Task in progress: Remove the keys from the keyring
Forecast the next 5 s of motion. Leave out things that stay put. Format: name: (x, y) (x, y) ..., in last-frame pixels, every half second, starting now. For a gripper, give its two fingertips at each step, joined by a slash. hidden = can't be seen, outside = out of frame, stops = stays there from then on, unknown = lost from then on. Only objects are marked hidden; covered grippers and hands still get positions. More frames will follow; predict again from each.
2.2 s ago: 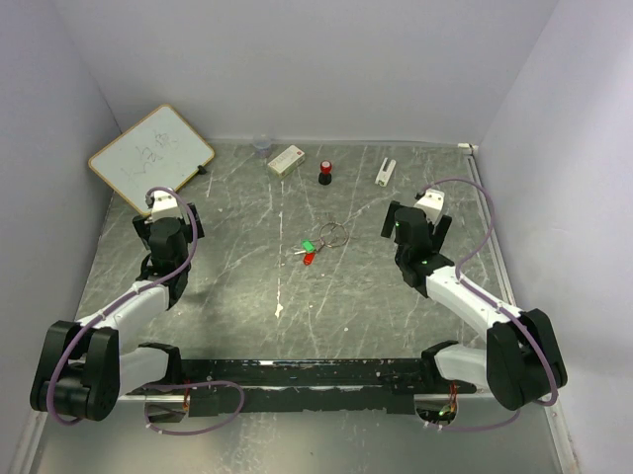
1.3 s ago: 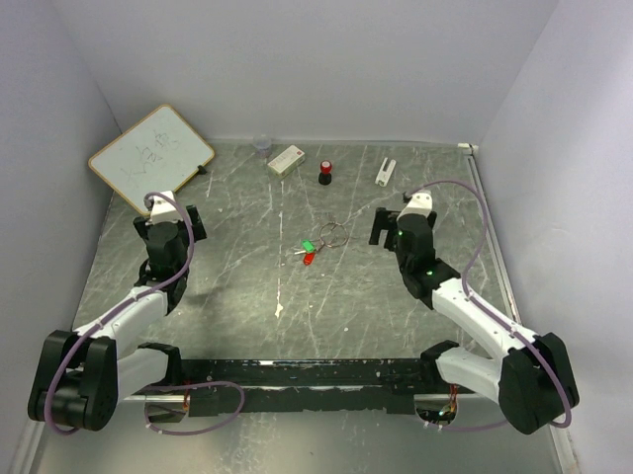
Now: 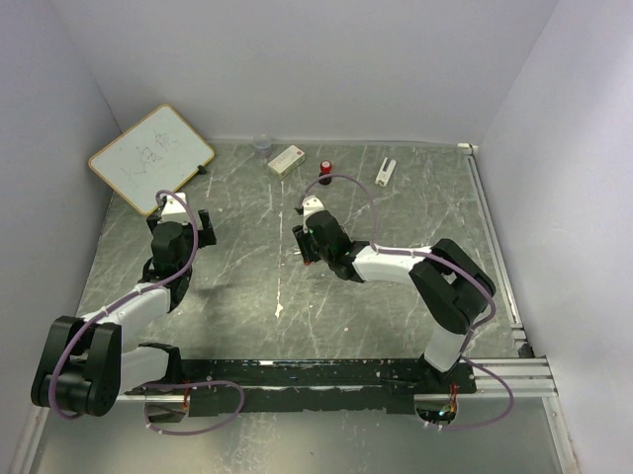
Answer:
robot's right gripper: (300, 247)/(311, 241) (298, 246)/(310, 239) (300, 250)/(312, 243) (298, 248)/(309, 242) (302, 247)/(308, 244) (302, 246)/(307, 244) (301, 224)/(302, 223) (309, 249)/(318, 245) (302, 258)/(329, 243) (299, 257)/(324, 243) (296, 256)/(318, 244)

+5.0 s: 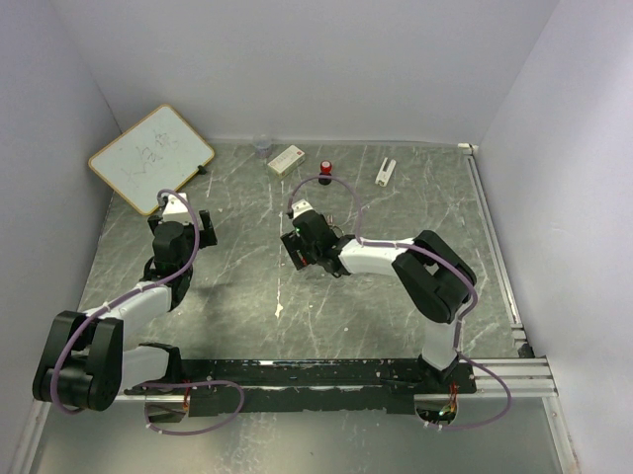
large metal keyring: (330, 234) hidden hidden (295, 233) (299, 232) (297, 232) (297, 232) (293, 231) (290, 223) (286, 206) (274, 191)
key with red tag: (308, 259) hidden hidden (297, 228) (302, 224) (301, 225) (299, 226) (296, 225) (295, 221) (297, 213) (287, 216)
robot's left gripper: (176, 224)/(208, 221) (176, 224)/(208, 221) (176, 222)/(208, 219) (191, 218)/(222, 219) (230, 201)/(255, 214) (257, 204)/(274, 225) (270, 199)/(287, 220) (272, 206)/(284, 220) (285, 222)/(286, 224) (273, 201)/(273, 201) (260, 189)/(260, 189)
robot's right gripper: (296, 256)/(318, 244) (305, 248)/(306, 247) (307, 246)/(309, 245) (301, 221)/(303, 220) (306, 214)/(308, 213) (304, 214)/(306, 213) (301, 219)/(303, 218) (300, 219)/(302, 218) (296, 215)/(298, 214) (304, 207)/(311, 204) (318, 205)/(337, 198)

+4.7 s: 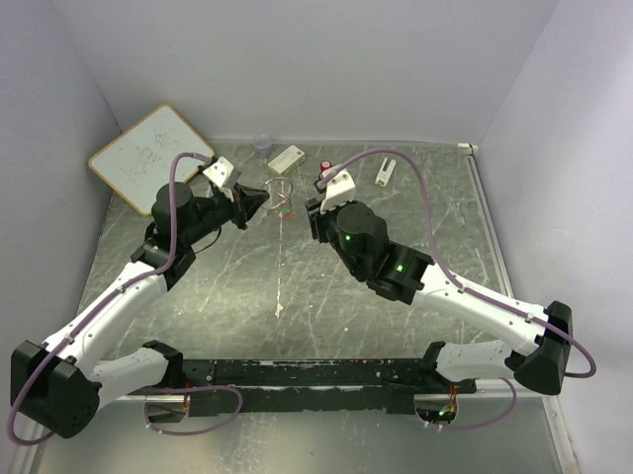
large metal keyring: (279, 195) (273, 190) (281, 199) (281, 203) (277, 197) (276, 196) (276, 196) (275, 196) (268, 186) (262, 180) (267, 194)
key with green tag: (290, 213) (297, 216) (296, 216) (297, 233) (292, 226) (291, 224) (292, 222) (291, 218) (274, 217) (301, 183) (297, 216)
key with red tag: (288, 215) (288, 216) (293, 215) (300, 224) (295, 217) (292, 215) (289, 216) (286, 212) (282, 202) (304, 180) (301, 215)
robot's left gripper: (267, 194)/(267, 194) (262, 187)/(262, 187) (271, 197)/(271, 197) (269, 201)/(269, 201) (266, 198)/(266, 198) (264, 193)/(264, 193) (263, 193)/(263, 193) (265, 196)/(265, 196) (258, 179)/(258, 179) (249, 169)/(249, 169) (246, 178)/(246, 178)
robot's right gripper: (308, 205)/(322, 199) (316, 214)/(333, 207) (308, 225)/(329, 213) (305, 224)/(326, 211) (302, 228)/(319, 217) (300, 229)/(312, 220) (287, 229)/(300, 218) (290, 219)/(291, 218) (277, 225)/(278, 224) (249, 268)/(260, 252) (308, 225)/(322, 216)

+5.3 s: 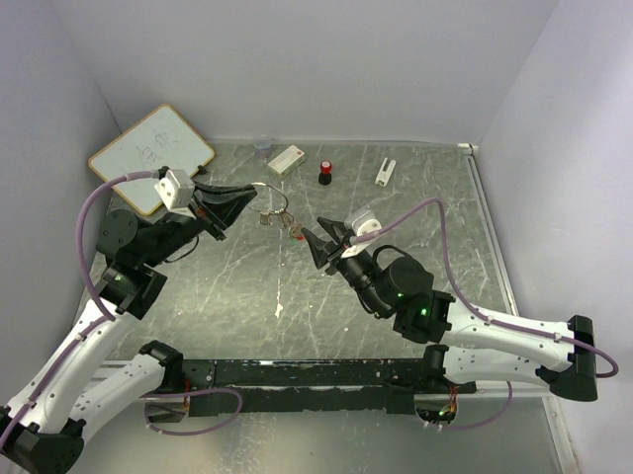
large metal keyring: (269, 201) (270, 203) (270, 205) (271, 207) (271, 208) (273, 209) (277, 210) hidden (303, 244) (290, 247) hidden
key with green tag: (295, 234) (290, 237) (285, 235) (287, 238) (290, 243) (290, 244) (289, 239) (365, 228) (295, 260) (267, 259) hidden
key with red tag: (299, 234) (294, 229) (292, 233) (292, 237) (293, 236) (298, 231) (309, 220) hidden (311, 224) (304, 225) (309, 228)
robot's left gripper: (254, 189)/(254, 189) (255, 190)/(255, 190) (256, 192)/(256, 192) (257, 194)/(257, 194) (258, 196)/(258, 196) (257, 196)/(257, 196) (256, 197)/(258, 199) (258, 193)/(264, 200) (280, 205)/(284, 213) (290, 213)/(292, 223) (300, 219)/(302, 227)
robot's right gripper: (303, 227)/(316, 218) (299, 228)/(316, 216) (297, 229)/(312, 218) (297, 227)/(311, 217) (291, 227)/(306, 216) (294, 221)/(295, 220) (311, 211)/(313, 210) (320, 206)/(322, 206) (315, 209)/(316, 208) (311, 209)/(312, 208) (309, 210)/(310, 209)

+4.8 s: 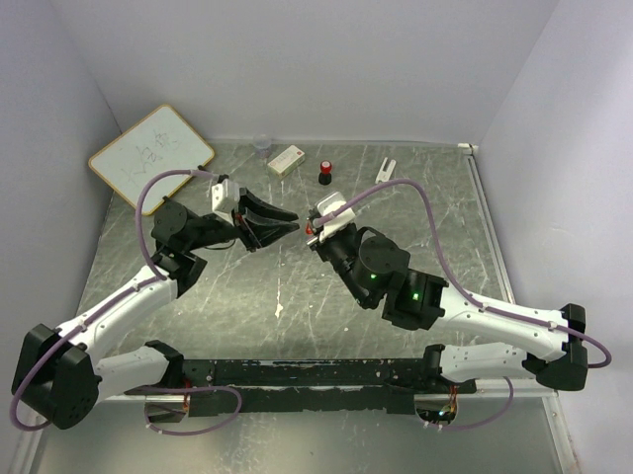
large metal keyring: hidden (300, 246) hidden hidden (299, 254) (297, 261) (302, 264) (305, 264) (299, 264) (296, 263) (287, 260)
key with green tag: hidden (283, 266) (312, 268) hidden (308, 271) (292, 281) (299, 281) (307, 276) (302, 280) (299, 273) (287, 278)
key with red tag: (310, 229) (307, 224) (307, 228) (306, 232) (302, 241) (299, 247) (299, 251) (299, 252) (297, 247) (295, 247) (292, 245)
robot's left gripper: (297, 217)/(298, 226) (306, 221)/(307, 229) (302, 228)/(303, 237) (290, 223)/(292, 233) (287, 214)/(290, 222) (288, 225)/(290, 234) (295, 236)/(296, 245) (298, 237)/(299, 246) (298, 240)/(299, 247) (298, 241)/(298, 241) (288, 236)/(288, 236)
robot's right gripper: (310, 210)/(311, 209) (307, 211)/(308, 210) (309, 210)/(311, 209) (307, 213)/(308, 212) (296, 223)/(297, 222) (299, 231)/(300, 229) (294, 233)/(295, 232) (291, 232)/(292, 231) stops

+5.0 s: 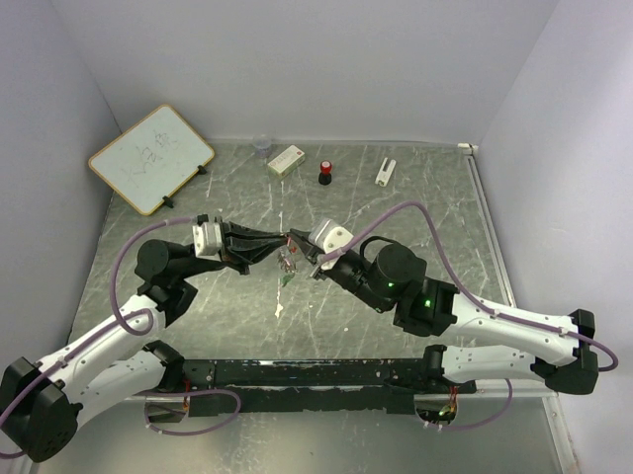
large metal keyring: (287, 260) (284, 259) (279, 261) (275, 261) (275, 261) (287, 300) stops
key with green tag: (287, 278) (282, 275) (282, 280) (278, 282) (276, 281) (287, 297) (289, 298) (289, 298) (289, 298) (289, 298) hidden
key with red tag: (292, 245) (288, 247) (284, 250) (286, 248) (289, 245) (299, 303) (300, 309) stops
robot's left gripper: (288, 236)/(288, 236) (284, 237)/(284, 237) (280, 239)/(280, 239) (279, 239)/(279, 239) (280, 236)/(280, 239) (286, 235)/(287, 241) (265, 210)/(268, 213) (250, 207)/(252, 208) (246, 210)/(251, 212) stops
robot's right gripper: (288, 230)/(289, 229) (287, 231)/(288, 229) (285, 232)/(286, 231) (283, 233)/(284, 231) (285, 230)/(286, 228) (290, 229)/(291, 227) (301, 241)/(338, 217) (307, 272)/(329, 258) (296, 298)/(313, 284) (290, 301)/(302, 290) (291, 301)/(301, 292)

